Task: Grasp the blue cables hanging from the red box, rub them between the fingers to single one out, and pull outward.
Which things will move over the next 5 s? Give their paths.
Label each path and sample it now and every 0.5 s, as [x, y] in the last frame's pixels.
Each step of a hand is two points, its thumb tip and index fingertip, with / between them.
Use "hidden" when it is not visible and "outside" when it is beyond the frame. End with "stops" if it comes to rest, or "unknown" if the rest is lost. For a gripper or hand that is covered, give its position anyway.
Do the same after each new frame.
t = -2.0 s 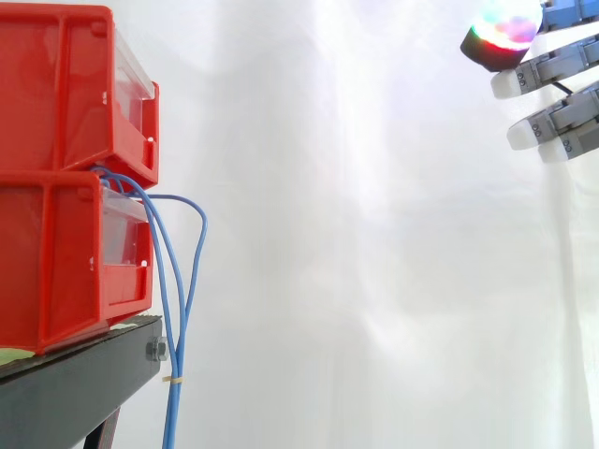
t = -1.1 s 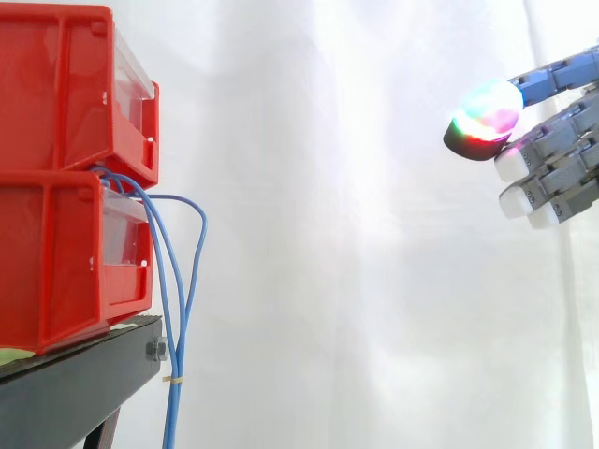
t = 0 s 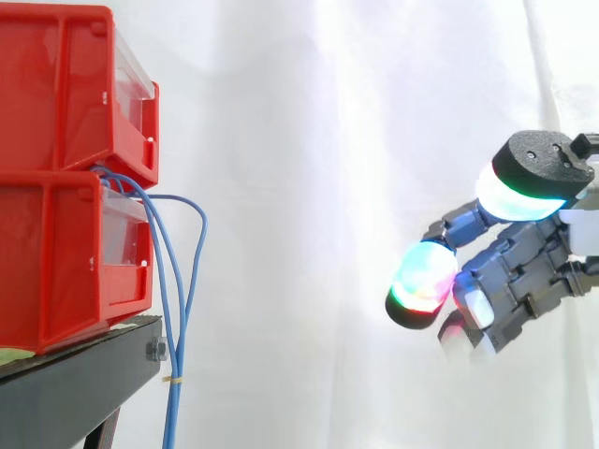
blue cable: [195, 271] [195, 271] [195, 271] [195, 271] [195, 271] [193, 271] [191, 270] [189, 270] [187, 267] [185, 264] [188, 277]
small yellow tie band: [174, 380] [174, 380] [174, 380] [174, 380] [174, 380] [172, 377] [168, 373] [165, 369] [168, 352] [173, 331] [194, 359]
robot hand with glowing fingertips: [501, 187]/[416, 288] [448, 233]/[366, 322] [396, 279]/[317, 356] [343, 308]/[267, 375] [284, 356]/[215, 415] [260, 350]/[188, 412] [246, 329]/[168, 395] [231, 308]/[147, 379] [223, 274]/[137, 356] [217, 236]/[128, 331] [216, 280]/[138, 360]

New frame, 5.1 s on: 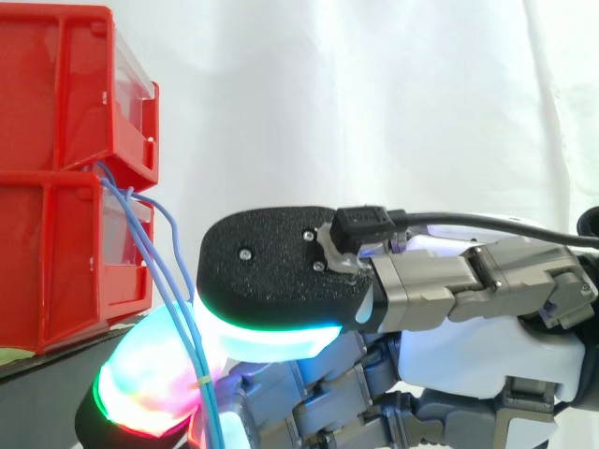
blue cable: [169, 301] [215, 276] [288, 213] [360, 175] [371, 196] [353, 197] [326, 182] [337, 193] [328, 166] [370, 159] [370, 139]
blue cable: [178, 294] [216, 271] [292, 208] [365, 175] [376, 195] [358, 192] [332, 178] [343, 186] [337, 159] [379, 157] [381, 138]
blue cable: [190, 285] [215, 262] [288, 204] [363, 176] [373, 197] [354, 193] [329, 181] [339, 189] [332, 165] [374, 159] [376, 144]
small yellow tie band: [203, 380] [229, 298] [288, 206] [373, 181] [399, 210] [392, 222] [376, 224] [368, 217] [359, 190] [395, 168] [408, 154]
robot hand with glowing fingertips: [217, 313]/[145, 382] [234, 251]/[170, 324] [288, 164]/[226, 232] [365, 138]/[316, 210] [381, 140]/[357, 244] [387, 118]/[349, 255] [397, 118]/[331, 258] [384, 145]/[325, 249] [384, 92]/[314, 220] [398, 77]/[348, 196] [418, 117]/[358, 178]

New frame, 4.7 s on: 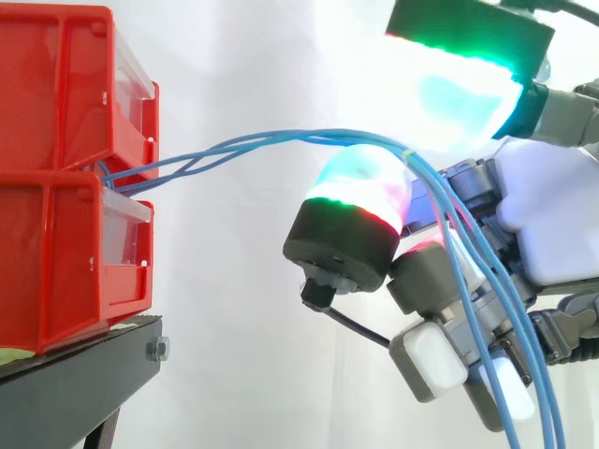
blue cable: [370, 140] [370, 138] [388, 145] [387, 139] [385, 132] [384, 126] [374, 117] [388, 124] [375, 110] [361, 102] [348, 114]
blue cable: [381, 140] [381, 137] [395, 141] [395, 137] [395, 133] [395, 129] [376, 112] [398, 128] [386, 113] [375, 103] [370, 114]
blue cable: [376, 145] [376, 143] [391, 146] [391, 142] [391, 137] [391, 133] [374, 122] [393, 131] [387, 120] [378, 116] [364, 139]
small yellow tie band: [407, 154] [408, 154] [412, 153] [416, 153] [421, 153] [425, 152] [420, 159] [425, 151] [433, 167] [437, 175] [425, 158]
robot hand with glowing fingertips: [395, 89]/[358, 180] [433, 136]/[358, 178] [384, 64]/[359, 180] [389, 70]/[361, 173] [395, 76]/[362, 167] [401, 82]/[363, 161] [435, 142]/[360, 152] [391, 67]/[363, 157] [407, 78]/[367, 148] [414, 74]/[370, 143] [391, 35]/[364, 152]

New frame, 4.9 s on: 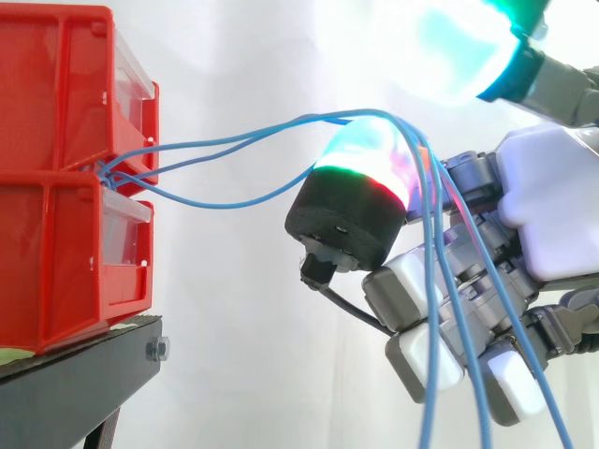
blue cable: [346, 114] [353, 114] [353, 107] [347, 106] [342, 113] [339, 118] [351, 121] [363, 123] [363, 105] [364, 100] [214, 226]
blue cable: [370, 113] [370, 115] [366, 110] [359, 110] [352, 115] [348, 120] [359, 124] [369, 129] [390, 117] [407, 112] [409, 108]
blue cable: [365, 138] [358, 140] [357, 132] [358, 126] [358, 126] [359, 127] [369, 131] [379, 136] [388, 126] [398, 124] [402, 124]
small yellow tie band: [425, 159] [424, 154] [427, 170] [424, 193] [415, 212] [411, 229] [433, 235] [454, 241] [481, 223] [505, 209] [518, 221]
robot hand with glowing fingertips: [393, 28]/[365, 152] [383, 63]/[362, 152] [405, 101]/[360, 147] [415, 116]/[353, 148] [402, 115]/[343, 155] [389, 112]/[335, 161] [379, 103]/[337, 159] [370, 94]/[339, 157] [384, 40]/[355, 141] [380, 36]/[370, 134] [416, 65]/[384, 138]

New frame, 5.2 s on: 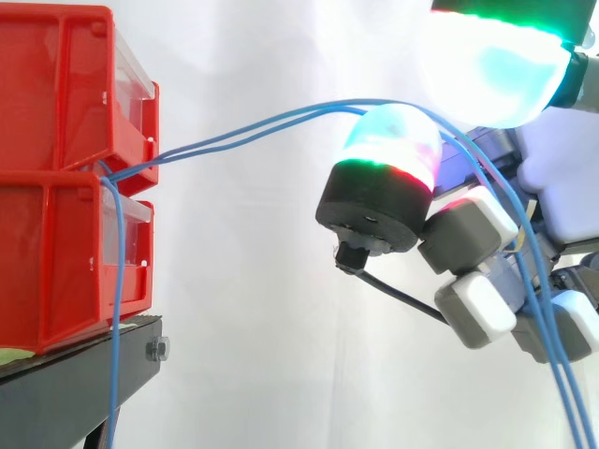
blue cable: [410, 105] [410, 107] [407, 105] [405, 104] [405, 103] [399, 88] [403, 85] [405, 57] [400, 18] [401, 4] [402, 7]
blue cable: [404, 123] [408, 124] [405, 123] [404, 122] [407, 121] [396, 105] [399, 105] [402, 77] [402, 34] [402, 20] [402, 23]
small yellow tie band: [523, 228] [534, 232] [533, 242] [537, 250] [551, 250] [534, 256] [538, 252] [547, 206] [575, 160] [570, 152] [568, 161]
robot hand with glowing fingertips: [442, 67]/[391, 138] [391, 33]/[402, 143] [402, 22]/[400, 143] [408, 27]/[400, 144] [417, 77]/[402, 142] [466, 58]/[398, 125] [399, 24]/[401, 123] [404, 0]/[411, 89] [460, 0]/[442, 39] [457, 0]/[446, 34] [468, 0]/[442, 44]

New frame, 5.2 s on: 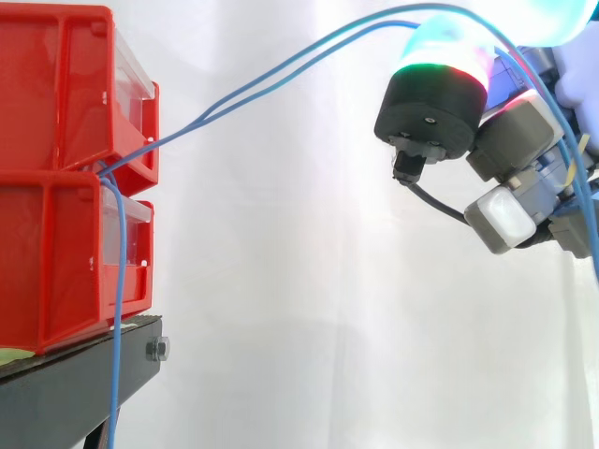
blue cable: [402, 8] [404, 9] [393, 11] [391, 9] [364, 40] [230, 192] [197, 253] [225, 254] stops
robot hand with glowing fingertips: [487, 0]/[444, 43] [481, 0]/[448, 35] [468, 0]/[455, 24] [473, 0]/[457, 20] [491, 0]/[460, 16] [488, 0]/[470, 5] [473, 0]/[462, 13] [449, 0]/[445, 34] [430, 0]/[439, 47] [428, 0]/[437, 39] [440, 0]/[443, 36]

